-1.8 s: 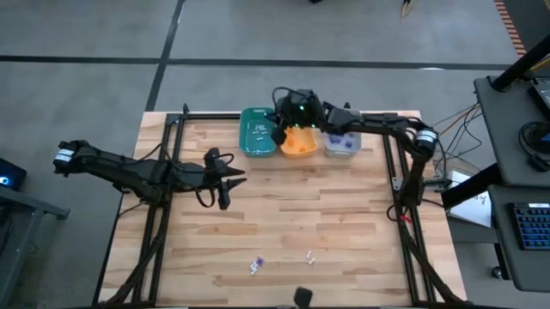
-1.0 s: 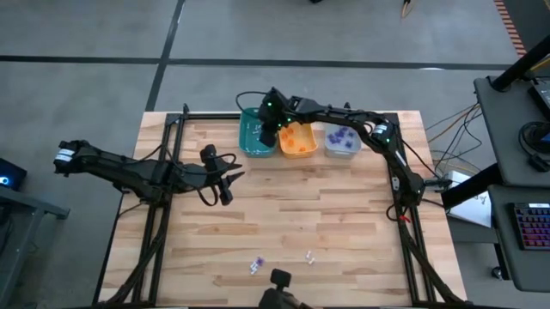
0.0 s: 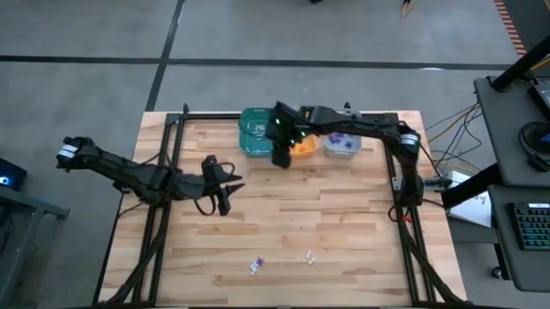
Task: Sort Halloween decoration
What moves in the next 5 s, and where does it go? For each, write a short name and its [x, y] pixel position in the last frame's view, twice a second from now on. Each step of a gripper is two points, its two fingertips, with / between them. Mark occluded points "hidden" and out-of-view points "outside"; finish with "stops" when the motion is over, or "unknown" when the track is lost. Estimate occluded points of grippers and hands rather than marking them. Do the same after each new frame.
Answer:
robot's left gripper: [243, 177]/[244, 182] [250, 216]/[251, 222] [255, 243]/[255, 249] [253, 252]/[254, 265] [252, 250]/[254, 263] [252, 251]/[254, 263] [251, 251]/[254, 263] [251, 251]/[254, 263] [251, 252]/[254, 264] [246, 254]/[246, 264] [248, 251]/[247, 260]
robot's right gripper: [271, 151]/[272, 144] [301, 202]/[300, 195] [319, 235]/[318, 229] [322, 245]/[321, 238] [321, 244]/[320, 237] stops

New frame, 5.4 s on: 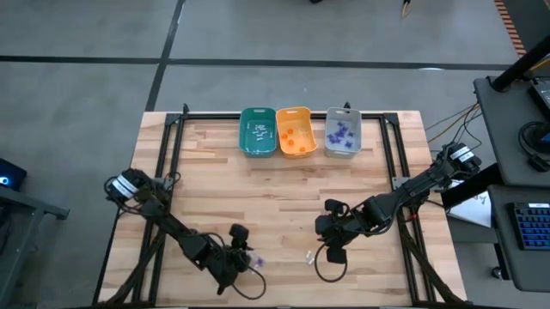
small white toy bone: [253, 265] [253, 264] [252, 255] hidden hidden hidden hidden hidden hidden [260, 128] [260, 128]
robot's left gripper: [253, 249]/[250, 257] [251, 252]/[250, 254] [252, 248]/[252, 248] [262, 198]/[262, 198] [261, 135]/[261, 135] [264, 119]/[264, 119] [259, 123]/[259, 123] [259, 121]/[260, 124] [268, 127]/[269, 129] [268, 160]/[269, 162] [268, 192]/[268, 194]
robot's right gripper: [318, 240]/[318, 233] [318, 240]/[318, 233] [319, 240]/[318, 233] [319, 239]/[319, 232] [313, 223]/[313, 216] [308, 208]/[310, 201] [308, 207]/[310, 201] [308, 208]/[310, 201] [308, 211]/[310, 204] [310, 223]/[312, 217] [308, 238]/[308, 231]

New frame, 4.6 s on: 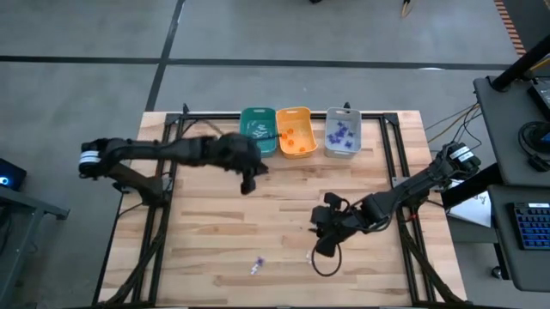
robot's left gripper: [268, 167]/[268, 170] [268, 197]/[269, 199] [264, 216]/[265, 219] [265, 220]/[265, 223] [265, 221]/[265, 223] [265, 221]/[265, 223] [265, 221]/[265, 223] [265, 221]/[266, 223] [263, 225]/[263, 228] [251, 220]/[252, 223] [242, 213]/[242, 216]
robot's right gripper: [310, 228]/[311, 222] [306, 239]/[307, 232] [301, 242]/[301, 235] [298, 249]/[297, 242] [310, 259]/[307, 252] [309, 257]/[306, 251] [309, 256]/[306, 250] [307, 252]/[305, 248] [302, 248]/[302, 248] [269, 203]/[269, 203] [256, 138]/[256, 138]

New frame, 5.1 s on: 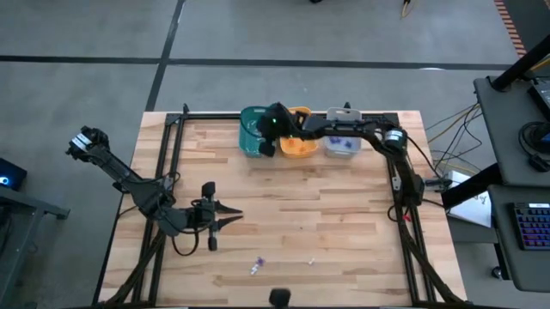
robot's left gripper: [242, 213]/[242, 216] [242, 208]/[242, 211] [241, 208]/[242, 211] [241, 208]/[242, 211] [241, 211]/[242, 213] [251, 229]/[251, 231] [258, 246]/[258, 248] [261, 259]/[261, 261] [259, 257]/[259, 260] [261, 254]/[261, 257] [261, 251]/[261, 254]
robot's right gripper: [258, 132]/[258, 132] [260, 129]/[261, 128] [260, 131]/[262, 126] [268, 149]/[269, 142] [281, 185]/[281, 178] [294, 235]/[293, 229] [289, 254]/[290, 249] [281, 259]/[284, 252] [271, 262]/[274, 254] [269, 258]/[272, 250] [268, 257]/[268, 248]

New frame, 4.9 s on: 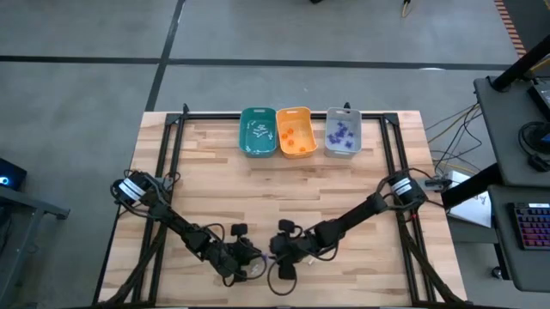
robot's left gripper: [261, 251]/[261, 254] [261, 251]/[261, 253] [261, 251]/[261, 253] [261, 251]/[261, 254] [258, 248]/[258, 251] [256, 242]/[257, 244] [256, 241]/[256, 244] [257, 240]/[257, 243] [258, 234]/[258, 237] [260, 230]/[260, 233] [259, 238]/[259, 241]
robot's right gripper: [269, 256]/[269, 247] [266, 260]/[266, 251] [265, 260]/[266, 253] [266, 258]/[266, 258] [268, 252]/[268, 252] [280, 226]/[280, 226] [309, 176]/[309, 176] [337, 128]/[337, 128] [341, 122]/[341, 122] [339, 125]/[342, 123] [339, 120]/[345, 117]

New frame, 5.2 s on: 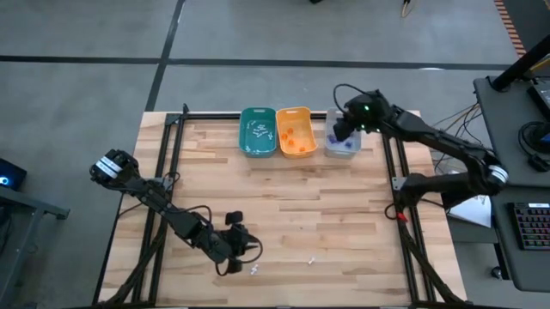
small white toy bone: [254, 268] [254, 268] [254, 268] [254, 268] [254, 268] [254, 268] [254, 267] [253, 265] [250, 260] [251, 246] [252, 235]
robot's left gripper: [258, 242]/[258, 245] [256, 249]/[256, 259] [255, 254]/[257, 264] [257, 254]/[259, 264] [255, 256]/[257, 265] [255, 256]/[257, 265] [256, 257]/[258, 266] [251, 259]/[252, 266] [246, 265]/[246, 265] [244, 258]/[244, 258] [255, 226]/[255, 226]
robot's right gripper: [337, 119]/[342, 116] [324, 150]/[327, 145] [319, 177]/[322, 170] [315, 183]/[317, 177] [314, 184]/[317, 177] [314, 184]/[317, 177] [314, 188]/[317, 181] [314, 188]/[317, 181] [314, 188]/[317, 181] [314, 189]/[317, 182] [317, 201]/[319, 194]

